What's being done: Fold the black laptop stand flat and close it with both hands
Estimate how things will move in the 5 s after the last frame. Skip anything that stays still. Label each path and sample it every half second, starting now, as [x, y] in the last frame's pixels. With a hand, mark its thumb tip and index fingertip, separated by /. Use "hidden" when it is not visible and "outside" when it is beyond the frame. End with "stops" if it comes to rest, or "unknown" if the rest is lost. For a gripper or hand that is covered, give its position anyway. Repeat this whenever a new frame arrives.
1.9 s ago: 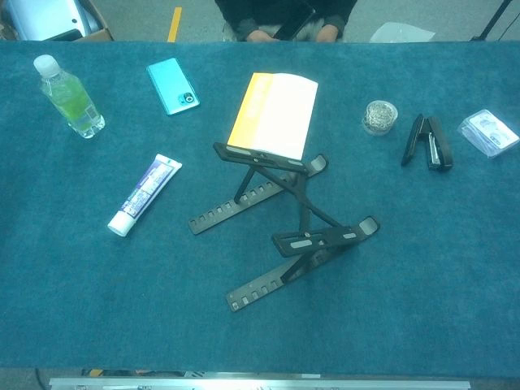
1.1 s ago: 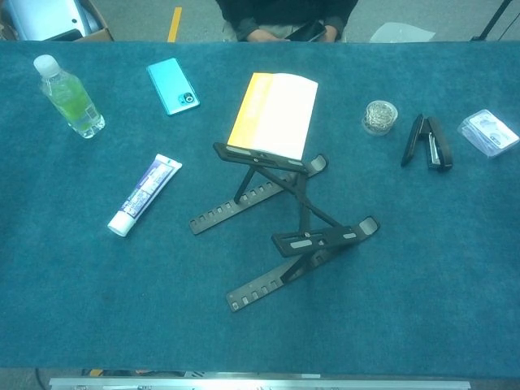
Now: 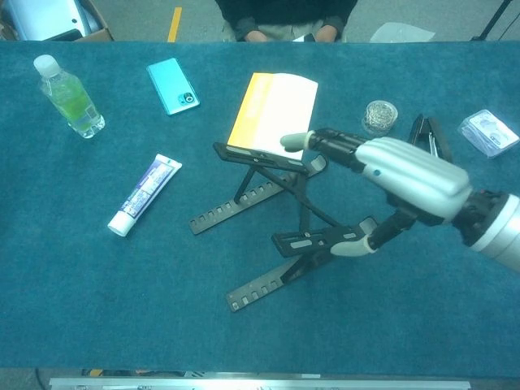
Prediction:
black laptop stand: [288, 215] [288, 215] [284, 199] [298, 178] [316, 158] [334, 157] [340, 157] stops
white and yellow notebook: [274, 115] [274, 115] [272, 110] [269, 103] [267, 98] stops
right robot hand: [332, 250]/[282, 142] [304, 268]/[245, 168] [287, 241]/[235, 147] [321, 199]/[287, 100] [358, 167]/[340, 64] [387, 159]/[381, 55] [397, 154]/[392, 48] [394, 147]/[391, 26] [342, 169]/[321, 39] [286, 191]/[256, 73] [256, 192]/[235, 98]

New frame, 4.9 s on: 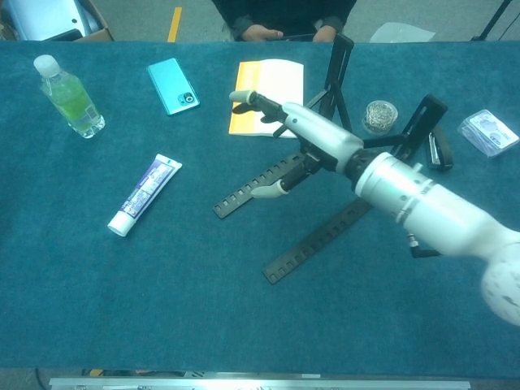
black laptop stand: [340, 157] [341, 156] [341, 156] [341, 154] [341, 154] [341, 154] [336, 157] [319, 168] [303, 197] stops
right robot hand: [253, 193]/[231, 97] [268, 189]/[253, 103] [282, 187]/[272, 108] [289, 186]/[274, 100] [308, 169]/[284, 55] [366, 145]/[349, 20] [376, 165]/[357, 45] [340, 206]/[303, 79] [302, 238]/[251, 117] [298, 263]/[238, 175] [291, 277]/[226, 211]

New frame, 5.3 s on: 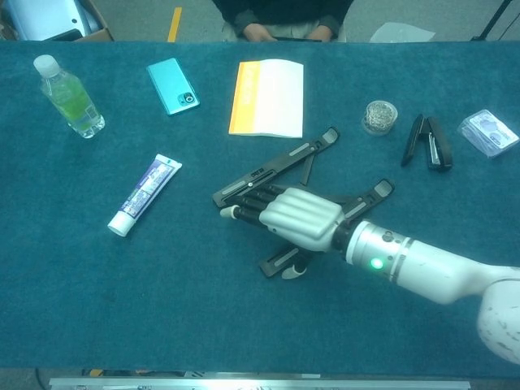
black laptop stand: [303, 197] [290, 184] [287, 178] [284, 173] [285, 169] [291, 167] [291, 167] [291, 167] [289, 173] [281, 190] [281, 190]
left robot hand: outside outside outside outside outside outside outside [0, 187]/[13, 116] [0, 196]/[19, 124] [6, 205]/[31, 133] [41, 232]/[79, 160]
right robot hand: [284, 275]/[221, 213] [238, 253]/[181, 188] [231, 240]/[179, 173] [218, 224]/[172, 156] [217, 210]/[176, 140] [226, 206]/[193, 132] [268, 179]/[243, 109] [308, 165]/[288, 101] [311, 176]/[290, 113] [314, 186]/[290, 121] [322, 187]/[298, 122]

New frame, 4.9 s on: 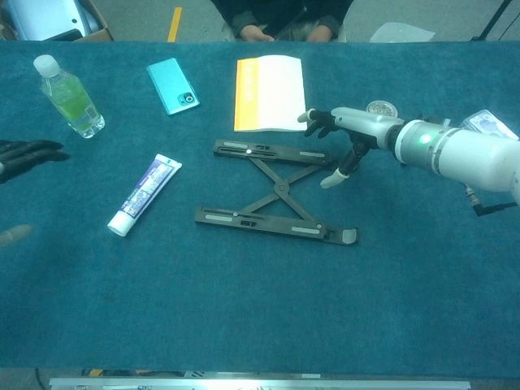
black laptop stand: [281, 190] [279, 192] [265, 211] stops
left robot hand: [30, 229]/[68, 157] [83, 241]/[124, 173] [91, 246]/[132, 179] [104, 261]/[144, 193] [156, 274]/[196, 209] [200, 278]/[242, 217] [218, 265]/[256, 207] [219, 253]/[253, 195] [212, 257]/[245, 198] [211, 259]/[243, 200] [217, 256]/[248, 196]
right robot hand: [323, 184]/[299, 119] [319, 199]/[294, 134] [305, 216]/[276, 149] [305, 193]/[279, 124] [309, 200]/[283, 133] [309, 210]/[280, 141] [310, 212]/[280, 144] [305, 218]/[275, 150] [306, 217]/[277, 150] [305, 219]/[276, 153] [304, 222]/[274, 155]

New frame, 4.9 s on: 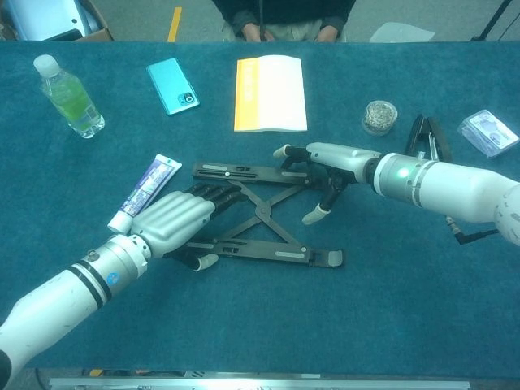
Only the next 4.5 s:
black laptop stand: [263, 213] [265, 212] [266, 215] [268, 219] [269, 224] [269, 230] stops
left robot hand: [216, 258]/[247, 197] [223, 250]/[250, 190] [225, 245]/[253, 184] [229, 241]/[256, 182] [232, 238]/[259, 179] [231, 234]/[255, 175] [186, 203]/[207, 140] [102, 149]/[104, 76] outside outside
right robot hand: [304, 221]/[275, 154] [303, 225]/[271, 158] [301, 236]/[267, 168] [300, 246]/[263, 179] [299, 259]/[257, 192] [298, 260]/[255, 190] [327, 219]/[291, 144] [390, 176]/[372, 88] [472, 175]/[471, 73] [506, 179]/[510, 76]

